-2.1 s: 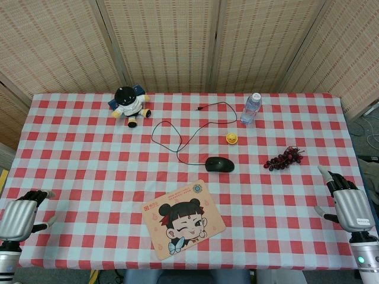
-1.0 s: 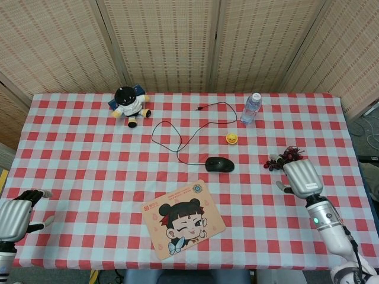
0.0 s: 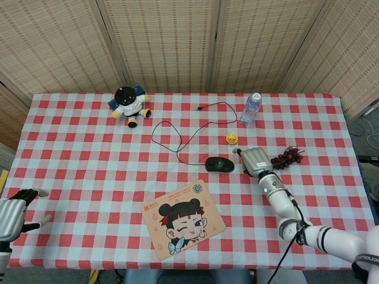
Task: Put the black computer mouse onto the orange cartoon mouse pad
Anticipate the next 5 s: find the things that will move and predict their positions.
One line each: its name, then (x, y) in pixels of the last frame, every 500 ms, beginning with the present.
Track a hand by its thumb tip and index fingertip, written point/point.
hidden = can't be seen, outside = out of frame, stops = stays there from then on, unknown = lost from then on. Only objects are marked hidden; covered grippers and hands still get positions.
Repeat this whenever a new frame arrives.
black computer mouse: (220, 164) (220, 164) (219, 165) (219, 167) (218, 172) (215, 176) (215, 176) (215, 176) (215, 176) (217, 176) (226, 175)
left robot hand: (50, 216)/(48, 195) (44, 215)/(41, 196) (41, 215)/(37, 198) (40, 215)/(36, 201) stops
right robot hand: (243, 166)/(233, 152) (239, 167)/(229, 154) (238, 169)/(227, 158) (237, 171)/(228, 163) (236, 173)/(228, 170) (230, 172)/(222, 173) (218, 170)/(211, 170) (211, 174)/(204, 171) (209, 179)/(201, 175) (211, 180)/(205, 175) (222, 180)/(216, 172)

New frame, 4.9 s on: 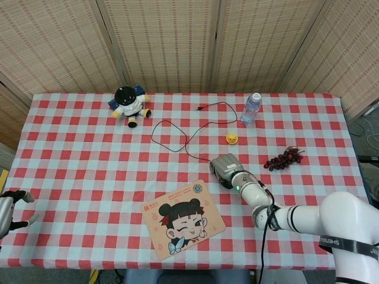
black computer mouse: (223, 175) (237, 175) (242, 175) (242, 175) (242, 175) (241, 175) (234, 176) (231, 176) stops
left robot hand: (38, 215)/(34, 201) (41, 215)/(37, 201) (43, 216)/(39, 202) (44, 217)/(41, 203) (45, 217)/(42, 203) (43, 217)/(40, 202) (42, 216)/(38, 201) stops
right robot hand: (219, 180)/(212, 173) (234, 178)/(228, 171) (245, 173)/(239, 168) (260, 181)/(252, 172) (266, 186)/(258, 178) (262, 190)/(253, 181) (251, 192)/(241, 185) (247, 195)/(235, 187) (249, 191)/(236, 174) (245, 184)/(232, 164) (238, 182)/(224, 164)

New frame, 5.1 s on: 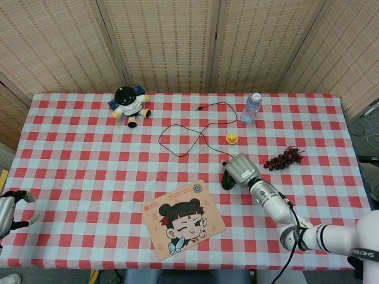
black computer mouse: (231, 176) (231, 176) (231, 176) (231, 175) (223, 174) (207, 178) (196, 186) (190, 198) (186, 208) (183, 213) (183, 215)
right robot hand: (236, 182)/(223, 166) (232, 185)/(217, 170) (232, 185)/(220, 172) (232, 185)/(221, 172) (225, 184)/(213, 171) (210, 188)/(197, 176) (197, 197)/(184, 187) (191, 208)/(177, 200) (186, 218)/(173, 210) (185, 223)/(171, 215) (189, 223)/(174, 215)

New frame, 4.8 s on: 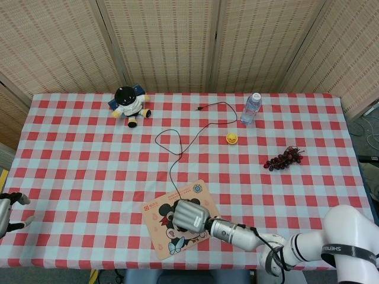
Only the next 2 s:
left robot hand: (33, 217)/(29, 203) (33, 217)/(29, 203) (39, 217)/(35, 203) (50, 219)/(47, 204) (56, 220)/(54, 205)
right robot hand: (185, 224)/(171, 218) (195, 222)/(180, 211) (222, 204)/(208, 189) (266, 201)/(259, 181) (290, 201)/(287, 178)

